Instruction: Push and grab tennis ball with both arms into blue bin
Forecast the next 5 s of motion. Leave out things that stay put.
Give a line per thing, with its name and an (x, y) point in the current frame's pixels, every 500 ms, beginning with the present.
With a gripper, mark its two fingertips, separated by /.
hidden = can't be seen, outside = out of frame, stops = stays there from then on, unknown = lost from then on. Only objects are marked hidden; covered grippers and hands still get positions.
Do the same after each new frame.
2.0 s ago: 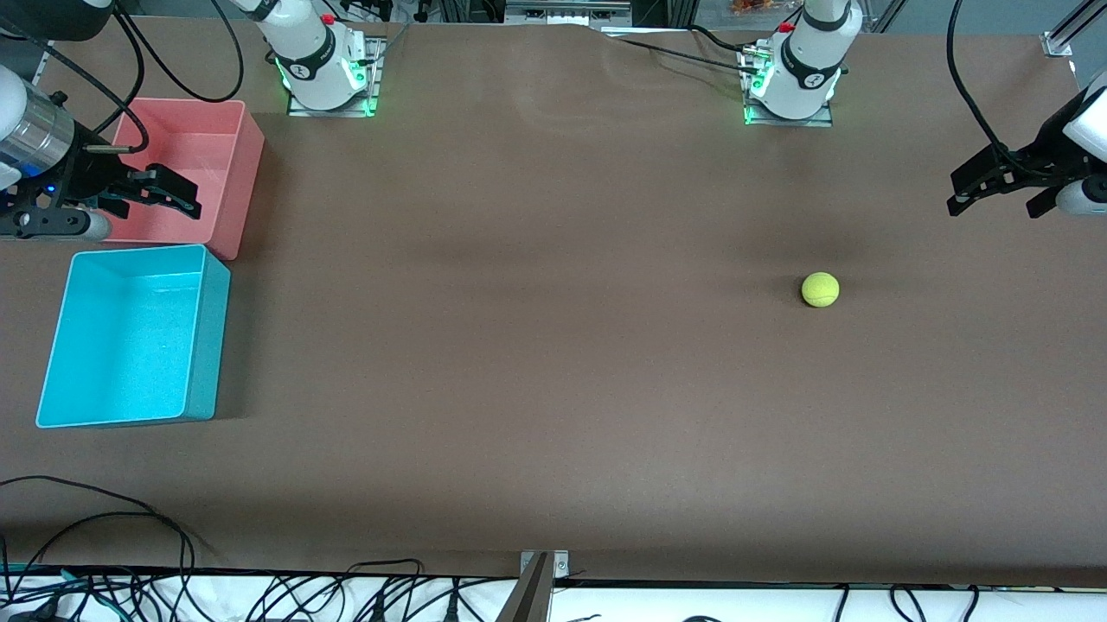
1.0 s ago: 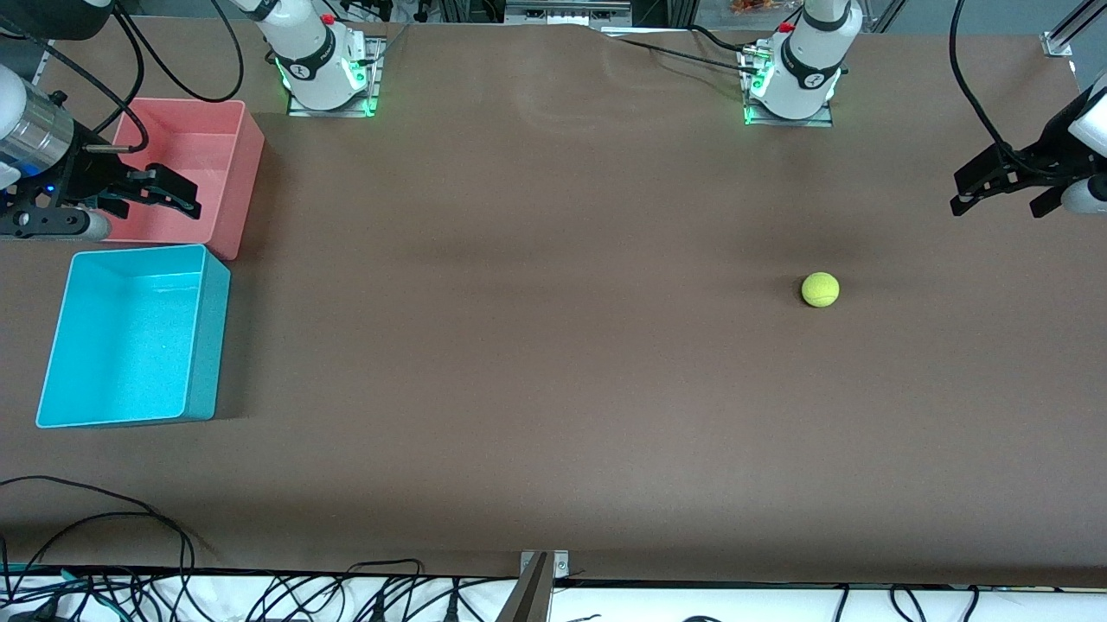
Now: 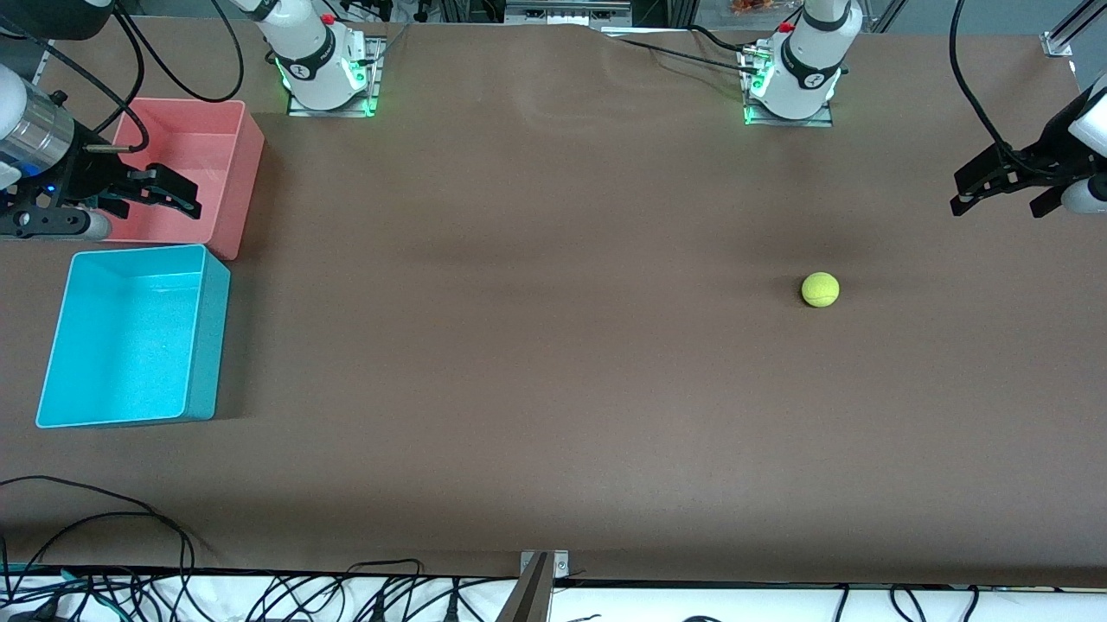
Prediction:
robot's left gripper: (956, 208)/(1030, 210) (949, 211)/(1022, 214) (932, 226)/(1002, 229) (885, 266)/(945, 268) (850, 279)/(902, 280) (826, 290)/(874, 291) (828, 284)/(860, 302) (854, 296)/(858, 302) (867, 305)/(867, 305) (853, 302)/(854, 303) (848, 298)/(848, 299)

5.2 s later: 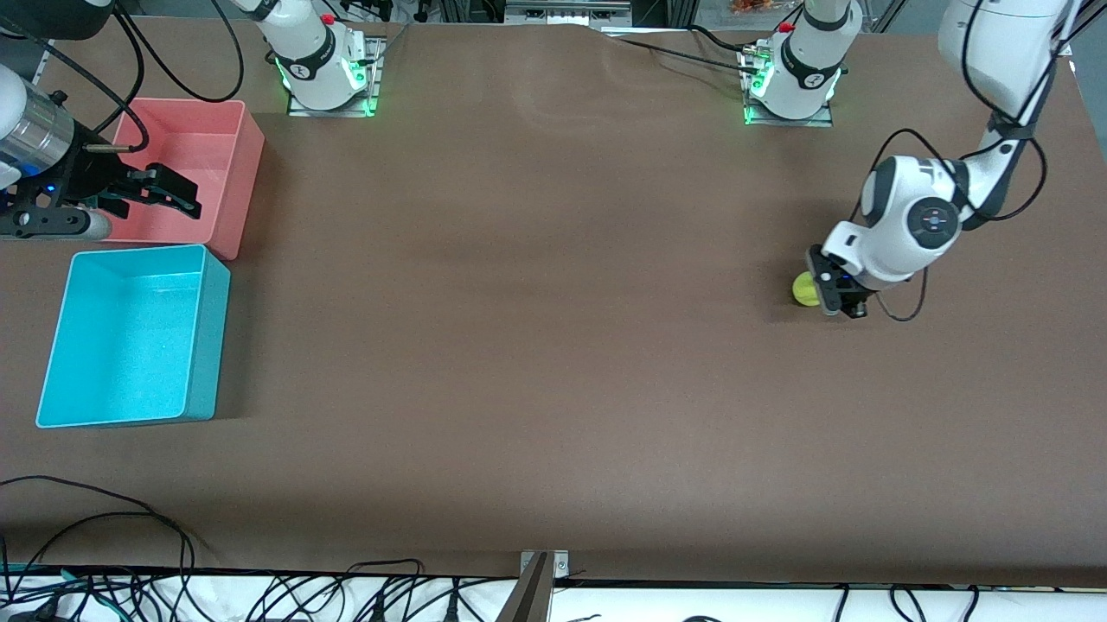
yellow tennis ball: (809, 289) (677, 271) (551, 258) (446, 245) (360, 239) (290, 233) hidden (272, 244) (269, 246) stops
robot's left gripper: (829, 299)/(829, 300) (727, 293)/(727, 294) (779, 307)/(779, 307) (840, 285)/(841, 285) (906, 249)/(906, 249) (943, 184)/(944, 184) (949, 150)/(950, 150) (943, 155)/(957, 159) (926, 143)/(986, 159) (916, 148)/(984, 166) (918, 153)/(985, 165)
robot's right gripper: (130, 212)/(195, 212) (130, 212)/(195, 212) (135, 205)/(200, 203) (191, 184)/(250, 180) (263, 196)/(312, 190) (295, 207)/(339, 198) (287, 211)/(331, 202) (264, 226)/(308, 214) (254, 239)/(298, 226) (248, 242)/(292, 228) (241, 248)/(282, 234)

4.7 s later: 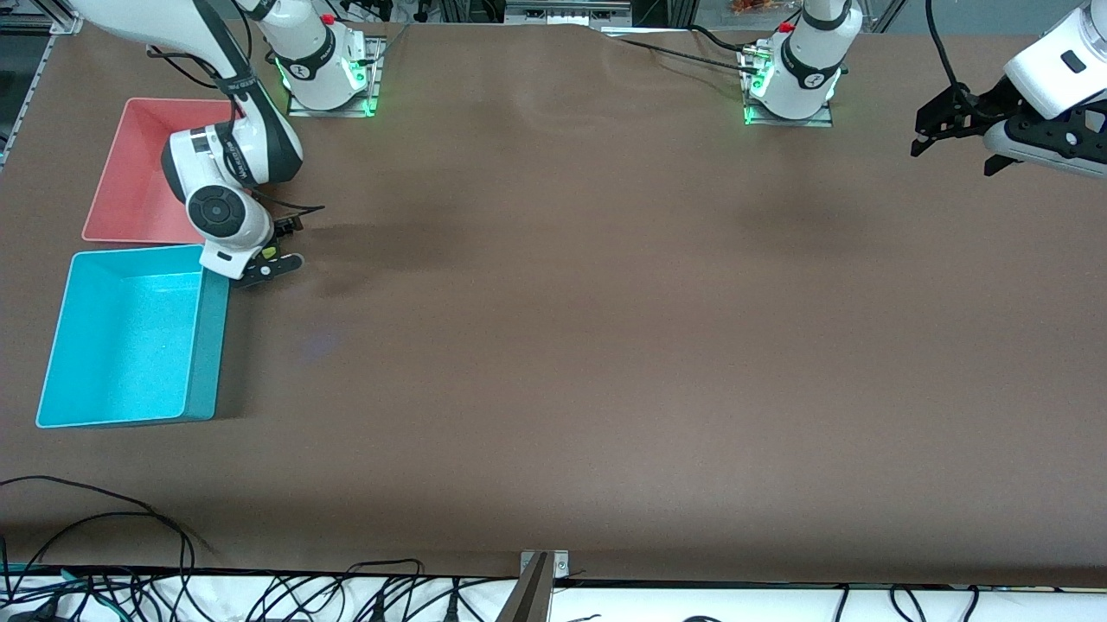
yellow tennis ball: (263, 249) (263, 251) (238, 261) (186, 278) (156, 284) (174, 290) (185, 292) stops
robot's left gripper: (916, 150)/(984, 168) (920, 159)/(989, 168) (932, 195)/(1003, 204) (932, 223)/(1004, 233) stops
robot's right gripper: (241, 245)/(285, 231) (248, 249)/(277, 239) (224, 263)/(257, 255) (156, 282)/(191, 269) (153, 289)/(182, 276) (162, 291)/(198, 274) (140, 295)/(179, 276) (105, 282)/(150, 256) (153, 282)/(208, 258) (141, 267)/(204, 258) (105, 223)/(171, 219)

